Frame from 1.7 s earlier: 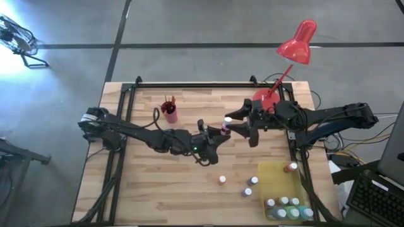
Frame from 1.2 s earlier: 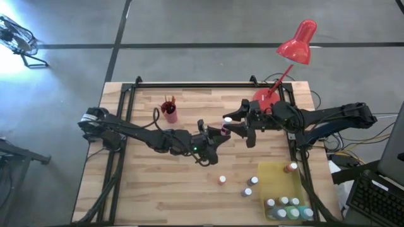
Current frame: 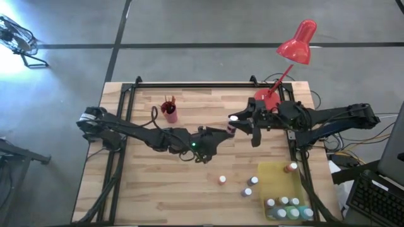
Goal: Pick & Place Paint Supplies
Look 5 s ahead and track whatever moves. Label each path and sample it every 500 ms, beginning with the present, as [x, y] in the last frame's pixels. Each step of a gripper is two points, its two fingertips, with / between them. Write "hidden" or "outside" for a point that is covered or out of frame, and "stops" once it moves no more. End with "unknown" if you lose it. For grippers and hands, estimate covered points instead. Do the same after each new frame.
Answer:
magenta paint bottle: [232, 125] [247, 128] [260, 132] [267, 144] [272, 154] [273, 160] [273, 162] [272, 163] [277, 168] [275, 165] [272, 167]
robot's left gripper: [230, 135]/[226, 131] [220, 124]/[220, 136] [217, 129]/[213, 141] [197, 103]/[199, 113] [192, 101]/[195, 112] [192, 102]/[195, 112] [192, 100]/[194, 110] [190, 97]/[194, 106] stops
robot's right gripper: [228, 121]/[228, 117] [251, 114]/[251, 110] [258, 135]/[256, 129] [264, 141]/[264, 135] [268, 154]/[268, 148] [270, 159]/[270, 154] [269, 158]/[270, 153] [269, 164]/[268, 158] [279, 172]/[276, 166] [275, 167]/[273, 162] [274, 171]/[271, 166]

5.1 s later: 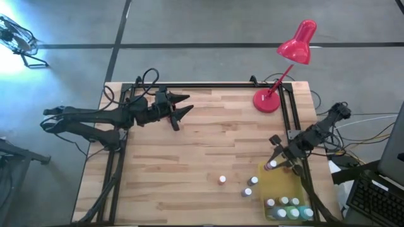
robot's right gripper: [272, 169]/[268, 165] [269, 170]/[266, 165] [265, 169]/[262, 164] [264, 169]/[261, 165] [263, 170]/[261, 166] [261, 167]/[260, 162] [261, 167]/[259, 162] [260, 168]/[259, 163] stops

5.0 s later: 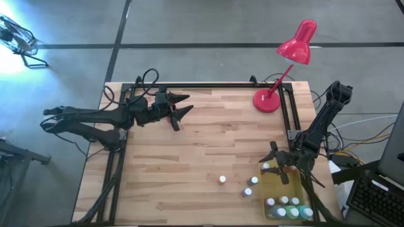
robot's right gripper: [260, 170]/[258, 163] [261, 171]/[258, 163] [263, 170]/[260, 162] [269, 160]/[268, 152] [270, 147]/[269, 138] [260, 149]/[261, 142] [247, 157]/[248, 149] [236, 165]/[236, 156] [225, 173]/[225, 164] [222, 182]/[221, 171] [222, 184]/[221, 173]

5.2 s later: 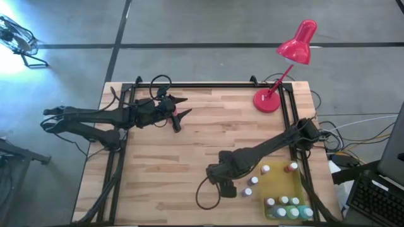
orange paint bottle: hidden hidden hidden hidden [270, 178] [280, 180] hidden hidden hidden hidden hidden
robot's right gripper: [222, 183]/[221, 173] [223, 181]/[222, 174] [223, 180]/[223, 175] [241, 173]/[242, 167] [273, 179]/[275, 174] [282, 181]/[285, 176] [281, 184]/[285, 181] [277, 187]/[282, 185] [276, 189]/[281, 187] [279, 192]/[282, 189] [277, 194]/[282, 191]

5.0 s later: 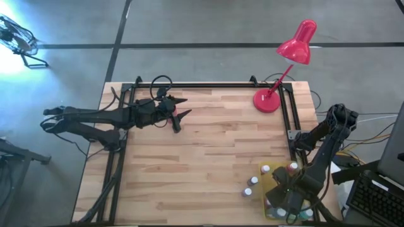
robot's right gripper: [277, 194]/[282, 191] [278, 195]/[284, 191] [265, 178]/[269, 172] [249, 178]/[250, 172] [250, 191]/[250, 181] [249, 195]/[248, 186] [248, 197]/[248, 188] [248, 198]/[248, 189] [247, 197]/[248, 189] [247, 195]/[247, 190] [254, 190]/[255, 185]

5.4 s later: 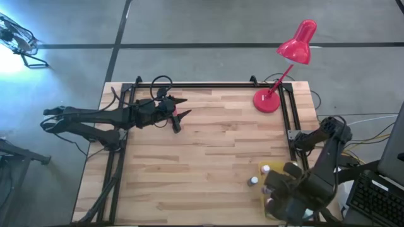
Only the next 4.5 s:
robot's right gripper: [271, 192]/[274, 187] [278, 186]/[281, 182] [273, 186]/[274, 182] [270, 189]/[272, 185] [270, 189]/[271, 184] [268, 192]/[271, 184] [268, 193]/[271, 184] [272, 184]/[275, 176] [272, 175]/[273, 165] [271, 171]/[271, 162]

